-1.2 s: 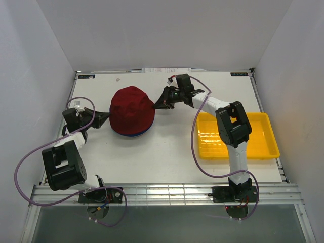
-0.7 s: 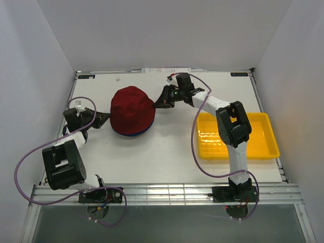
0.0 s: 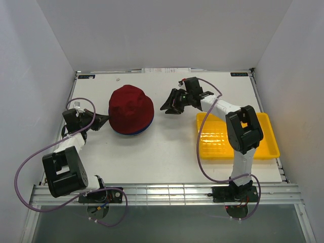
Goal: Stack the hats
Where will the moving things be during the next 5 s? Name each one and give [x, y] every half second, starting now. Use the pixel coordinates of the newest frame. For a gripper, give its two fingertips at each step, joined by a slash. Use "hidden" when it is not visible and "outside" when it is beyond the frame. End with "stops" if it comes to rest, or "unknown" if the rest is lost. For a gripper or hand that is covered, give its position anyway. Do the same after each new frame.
robot's left gripper: [108, 117]/[108, 117] [108, 118]/[108, 118] [108, 118]/[108, 118] [108, 119]/[108, 119] [109, 121]/[109, 121] [108, 122]/[109, 121] [102, 118]/[104, 113] [102, 108]/[103, 103] [105, 108]/[106, 104] [106, 107]/[106, 107] [106, 108]/[106, 108]
robot's right gripper: [160, 109]/[165, 112] [149, 116]/[153, 120] [143, 119]/[147, 122] [143, 121]/[148, 124] [144, 121]/[145, 123] [146, 120]/[146, 120] [149, 116]/[149, 116] [149, 113]/[149, 113] [149, 112]/[149, 113] [148, 111]/[151, 113] [148, 109]/[152, 112]

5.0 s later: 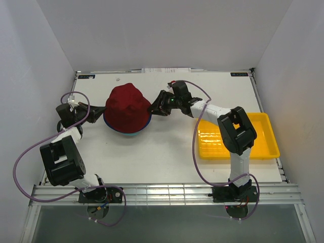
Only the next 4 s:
robot's left gripper: [106, 108]/[106, 108] [106, 108]/[106, 108] [106, 109]/[106, 108] [107, 110]/[107, 110] [107, 113]/[107, 112] [105, 116]/[105, 116] [105, 120]/[105, 120] [96, 116]/[97, 111] [97, 91]/[101, 86]
robot's right gripper: [148, 109]/[151, 112] [148, 106]/[151, 109] [148, 106]/[151, 110] [149, 108]/[150, 109] [150, 111]/[150, 111] [150, 112]/[150, 112] [151, 112]/[153, 113] [153, 107]/[159, 110] [178, 89]/[189, 92]

